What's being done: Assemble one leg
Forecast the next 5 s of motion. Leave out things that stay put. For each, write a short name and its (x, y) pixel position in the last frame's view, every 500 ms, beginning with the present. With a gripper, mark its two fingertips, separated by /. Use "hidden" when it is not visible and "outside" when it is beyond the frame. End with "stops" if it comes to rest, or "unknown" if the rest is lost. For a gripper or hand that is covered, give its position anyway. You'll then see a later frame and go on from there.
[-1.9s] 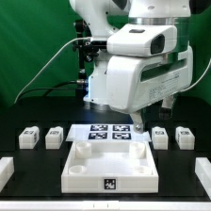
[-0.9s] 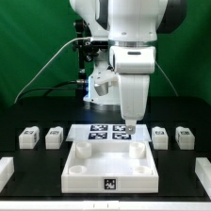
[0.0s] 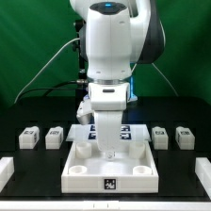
white square tabletop: (110, 167) (110, 167) (110, 169) (119, 172) (140, 176) (160, 181) stops
gripper: (109, 158)/(110, 144) (109, 152)/(110, 150) (110, 152)/(110, 151) (121, 155)/(121, 154) (149, 166)/(148, 164) (154, 168)/(153, 165) (155, 174)/(151, 159) (155, 174)/(150, 159) (156, 159)/(158, 147) (176, 142)/(202, 134) (174, 139)/(204, 134)

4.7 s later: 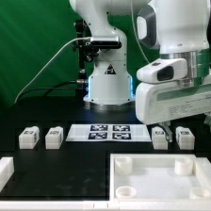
white table leg with tags: (185, 138) (185, 138) (185, 138) (185, 138) (185, 138) (187, 138) (190, 137) (189, 131) (186, 108) (186, 101) (172, 101)
gripper: (175, 141)/(205, 135) (177, 138)/(207, 132) (179, 133)/(209, 129) (181, 137)/(209, 133) (179, 139)/(206, 135) (181, 139)/(204, 136) (186, 138)/(198, 137) (185, 137)/(198, 135) (180, 93)/(195, 91) (178, 90)/(194, 88) (162, 89)/(180, 88)

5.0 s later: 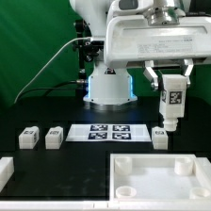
white table leg with tags: (172, 101) (185, 125) (198, 149) (200, 160) (202, 163) (204, 165) (202, 165) (200, 164) (200, 167) (200, 171) (201, 172)
gripper: (162, 89)/(180, 88) (186, 99)/(205, 97) (191, 140)/(209, 137) (189, 147)/(208, 145) (191, 151)/(209, 148) (195, 152)/outside (189, 153)/(208, 151) (189, 151)/(208, 148) (188, 154)/(206, 151) (191, 162)/(209, 159) (180, 164)/outside

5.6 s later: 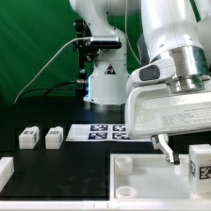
gripper: (179, 165)/outside (175, 162)/outside (184, 164)/outside (179, 170)/outside (189, 167)/(209, 164) (190, 164)/(205, 168) (198, 163)/(208, 170) (185, 161)/outside (192, 161)/outside (202, 159)/outside (206, 160)/outside

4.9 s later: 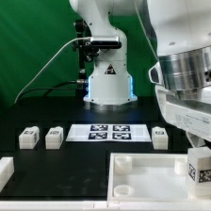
white table leg with tags: (200, 175) (200, 175) (200, 175) (201, 175) (202, 175) (203, 175) stops
gripper: (205, 160)/outside (194, 160)/outside (177, 167)/outside (186, 166)/outside (193, 163)/(204, 170) (197, 161)/(206, 173) (179, 166)/outside (187, 170)/outside (193, 166)/(209, 173) (200, 164)/(202, 177) (197, 162)/outside

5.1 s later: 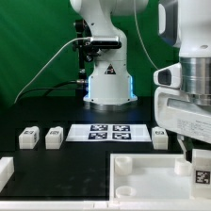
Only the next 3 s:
gripper: (195, 163)/outside (172, 171)/outside (186, 170)/(207, 173) (190, 167)/(203, 174) (197, 164)/(196, 173) (199, 158)/(196, 173) (203, 148)/(199, 165)

